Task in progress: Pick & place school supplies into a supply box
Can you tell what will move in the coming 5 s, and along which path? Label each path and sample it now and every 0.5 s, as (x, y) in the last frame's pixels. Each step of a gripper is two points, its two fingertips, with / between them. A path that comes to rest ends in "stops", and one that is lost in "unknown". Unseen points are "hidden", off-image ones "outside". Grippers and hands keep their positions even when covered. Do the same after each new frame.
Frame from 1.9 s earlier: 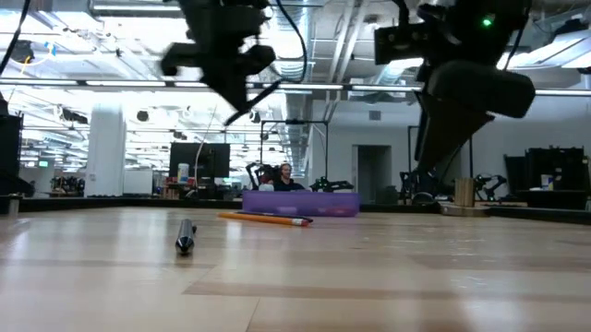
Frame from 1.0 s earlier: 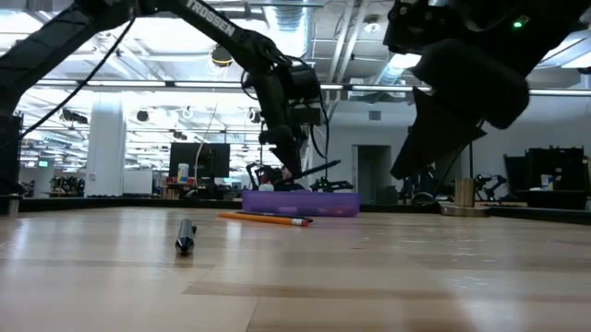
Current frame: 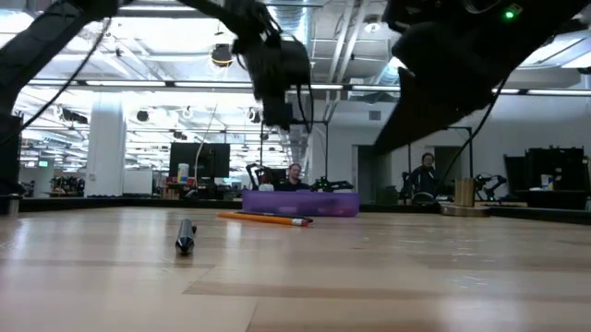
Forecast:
robot's left gripper: (287, 131)/(286, 123) (239, 3)/outside (156, 3)/outside (119, 12)/outside outside outside outside outside stops
robot's right gripper: (376, 154)/(385, 150) (352, 113)/(367, 111) (308, 76)/(327, 86) (234, 29)/(251, 56) outside/(212, 23) (103, 11)/(148, 46) (130, 87)/(172, 111) (144, 176)/(185, 186) (153, 182)/(191, 189) (153, 204)/(207, 210) (165, 243)/(213, 245)

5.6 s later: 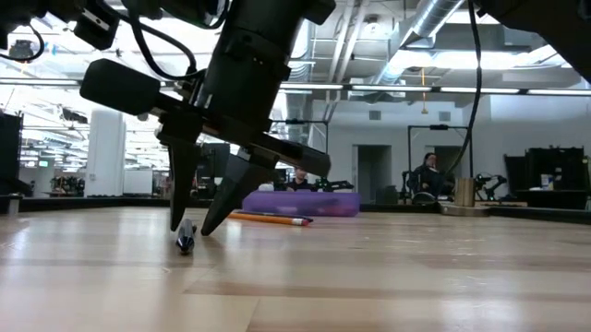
glossy dark grey pen: (186, 237) (200, 236) (234, 232) (226, 221) hidden hidden hidden hidden hidden hidden hidden
robot's left gripper: outside outside outside outside outside outside outside (108, 22)/outside (81, 66)/(37, 38) (12, 54)/outside outside
robot's right gripper: (186, 263)/(215, 266) (207, 264)/(212, 264) (221, 236)/(221, 236) (274, 195)/(274, 195) (288, 138)/(288, 138) (248, 135)/(254, 136) (226, 113)/(235, 116) (235, 91)/(242, 92) (256, 69)/(260, 67) (235, 76)/(239, 75) (240, 32)/(243, 32)

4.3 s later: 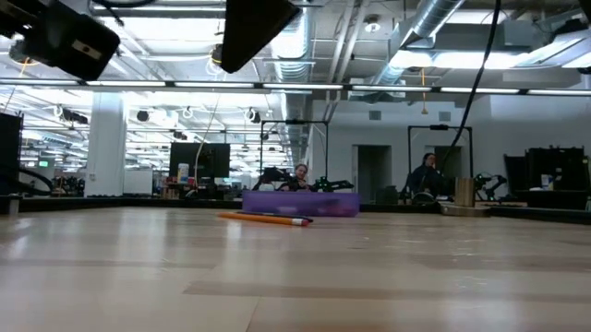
robot's left gripper: (47, 50)/outside outside outside outside outside outside outside outside outside outside outside
robot's right gripper: (231, 70)/(235, 68) (239, 64)/(242, 62) outside outside (439, 75)/(436, 80) (431, 98)/(427, 101) (418, 120)/(413, 124) (418, 120)/(414, 124) (424, 109)/(419, 114) (430, 95)/(423, 101) (428, 89)/(422, 96)

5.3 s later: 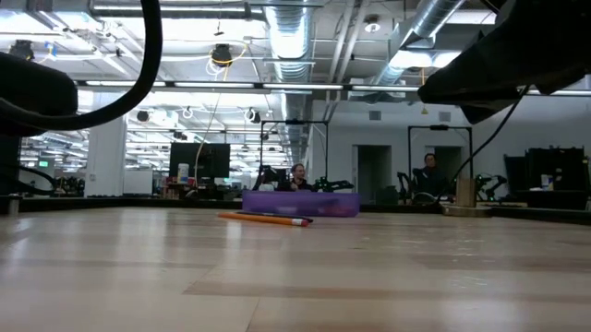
robot's left gripper: outside outside (211, 83)/(209, 83) (279, 146)/(279, 146) (306, 174)/(306, 174) (298, 184)/(297, 185) (285, 118)/(283, 112) (263, 55)/(259, 45) (213, 78)/(205, 66) (198, 78)/(188, 67) (195, 84)/(184, 73)
robot's right gripper: (428, 89)/(422, 96) (452, 54)/(443, 64) (445, 56)/(436, 62) (377, 94)/(375, 96) (376, 128)/(374, 128) (386, 150)/(383, 149) (374, 149)/(371, 149) (319, 112)/(321, 115) (316, 121)/(319, 124) (272, 161)/(280, 162) (263, 185)/(274, 185)

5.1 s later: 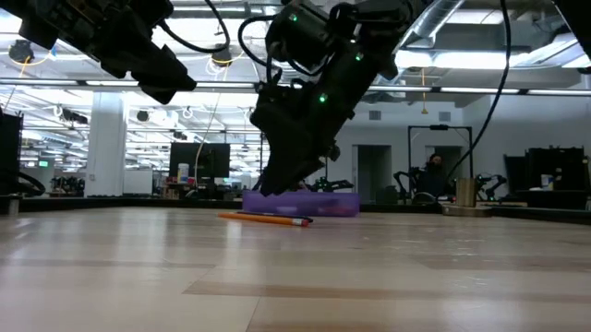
black pen: (273, 217) (273, 217) (271, 217) (269, 217) (271, 217) (302, 172) (314, 160) hidden hidden hidden hidden
orange pencil: (263, 219) (263, 219) (260, 220) (246, 224) (223, 228) (233, 226) stops
robot's left gripper: (194, 84)/(184, 74) (194, 84)/(184, 74) (194, 84)/(183, 74) (193, 86)/(182, 75) (193, 86)/(182, 76) (191, 90)/(181, 80) (191, 90)/(181, 80) (191, 91)/(180, 81) (200, 101)/(191, 93) (247, 149)/(234, 146) (251, 181)/(235, 180)
robot's right gripper: (262, 192)/(272, 192) (263, 193)/(273, 194) (261, 212)/(271, 211) (265, 223)/(274, 221) (273, 224)/(274, 224) (290, 159)/(290, 159) (307, 170)/(307, 170) (307, 173)/(314, 172) (332, 97)/(336, 100) (382, 90)/(383, 95) (397, 91)/(395, 96)

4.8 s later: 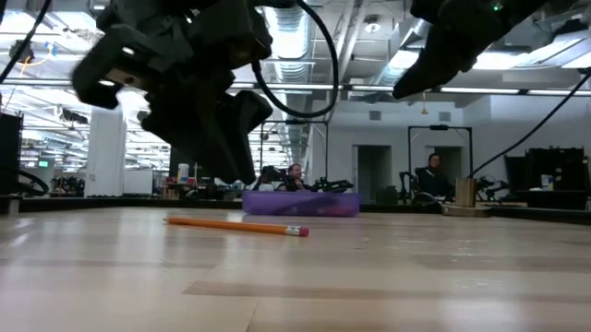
orange pencil: (236, 226) (236, 226) (236, 226) (236, 226) (236, 226) (232, 226) (249, 197) (261, 207) (269, 219) stops
robot's left gripper: (253, 181)/(237, 181) (240, 193)/(225, 195) (231, 204)/(219, 209) (223, 225)/(211, 231) (218, 241)/(209, 245) (217, 241)/(216, 241) (237, 203)/(237, 203) (267, 149)/(267, 149) (278, 127)/(278, 127) (270, 157)/(259, 155) (274, 181)/(264, 183)
robot's right gripper: (394, 93)/(393, 98) (399, 92)/(396, 97) (399, 92)/(396, 97) (399, 92)/(396, 97) (399, 92)/(396, 97) (399, 92)/(396, 97) (406, 100)/(402, 103) (423, 113)/(416, 114) (447, 101)/(433, 104) (453, 87)/(438, 94) (452, 86)/(437, 92)

